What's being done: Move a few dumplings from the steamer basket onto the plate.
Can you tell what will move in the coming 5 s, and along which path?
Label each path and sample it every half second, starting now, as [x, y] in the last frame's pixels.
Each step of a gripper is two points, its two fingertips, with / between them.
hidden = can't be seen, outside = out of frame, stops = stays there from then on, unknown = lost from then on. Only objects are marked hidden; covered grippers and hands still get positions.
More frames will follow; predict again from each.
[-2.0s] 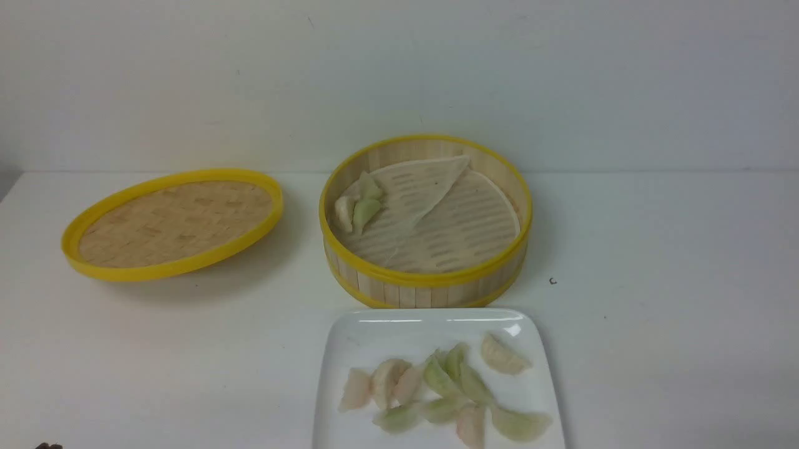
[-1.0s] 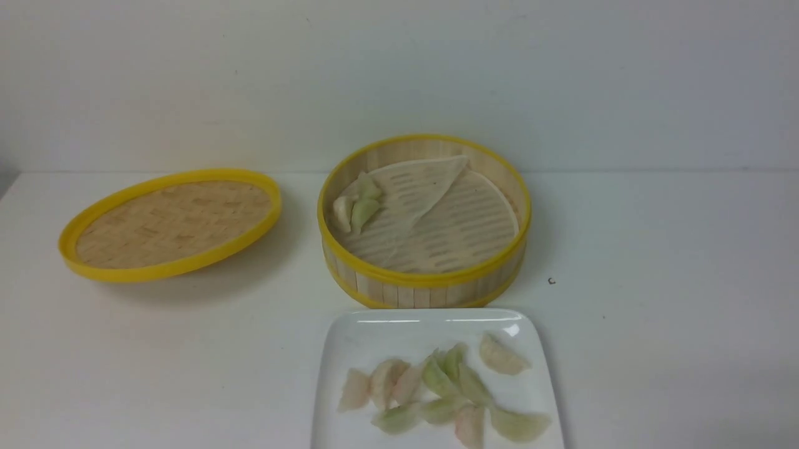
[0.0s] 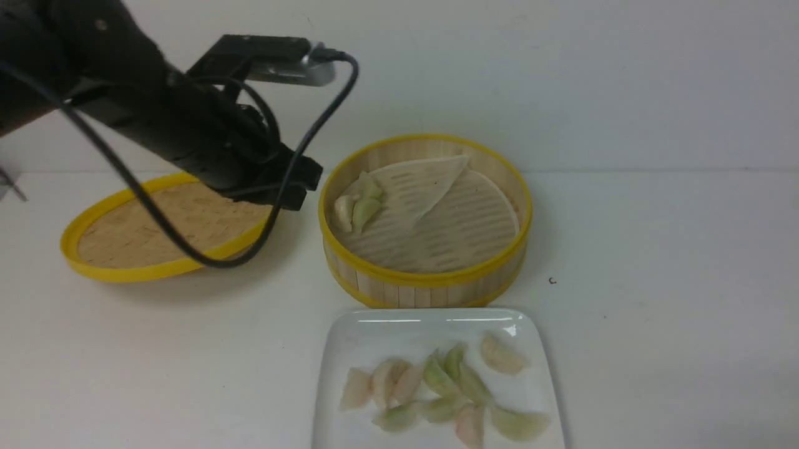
green dumpling: [366, 215] hidden hidden hidden [395, 215] [410, 262] [417, 336] [419, 368] stops
robot's left gripper: [298, 200]/[298, 200] [348, 177]/[351, 178] [364, 203]/[389, 221] [387, 211]/[390, 214] [399, 188]/[401, 190] [401, 224]/[404, 225] [423, 337]/[432, 343] [379, 200]/[418, 212] [343, 183]/[374, 197] [344, 195]/[373, 209] [356, 203]/[366, 207]

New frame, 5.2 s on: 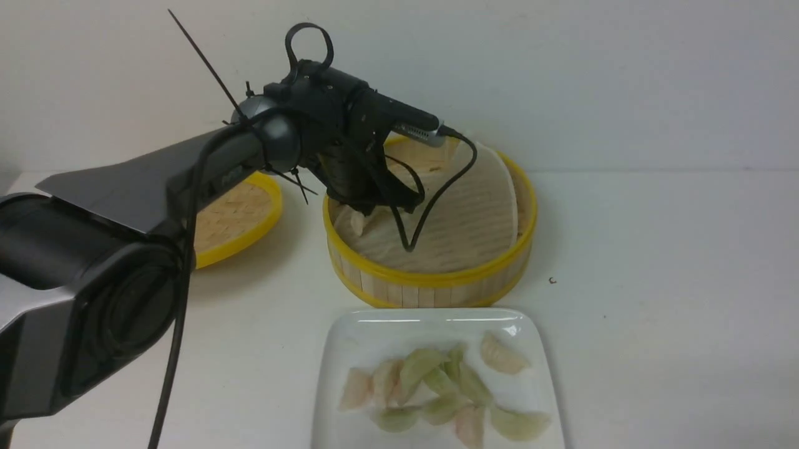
green dumpling: [419, 368] [419, 368] [419, 368] [405, 358] [382, 342] [404, 344] [406, 345] [406, 345] hidden [406, 345] [406, 345]
white dumpling: [360, 220] [375, 199] [427, 294] [459, 362] [466, 378] stops
pale green dumpling: hidden hidden hidden hidden [381, 186] hidden hidden [366, 109] hidden [444, 440] [444, 440]
robot's left gripper: [365, 202]/[368, 204] [372, 183]/[375, 184] [430, 257]/[433, 259] [452, 330]/[473, 344] [389, 147]/[404, 151] [372, 180]/[408, 192] [377, 182]/[388, 185] [368, 117]/[383, 120] [429, 434]/[443, 445] [433, 418]/[469, 443] [375, 199]/[375, 199]

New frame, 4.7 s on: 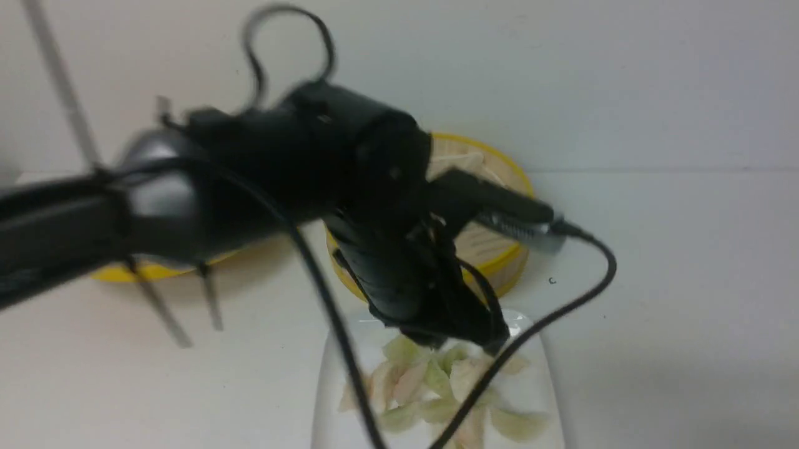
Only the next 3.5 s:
robot's left gripper: [436, 334]/[443, 338] [309, 206]/[309, 206] [194, 257]/[194, 257] [117, 315]/[117, 315] outside stops

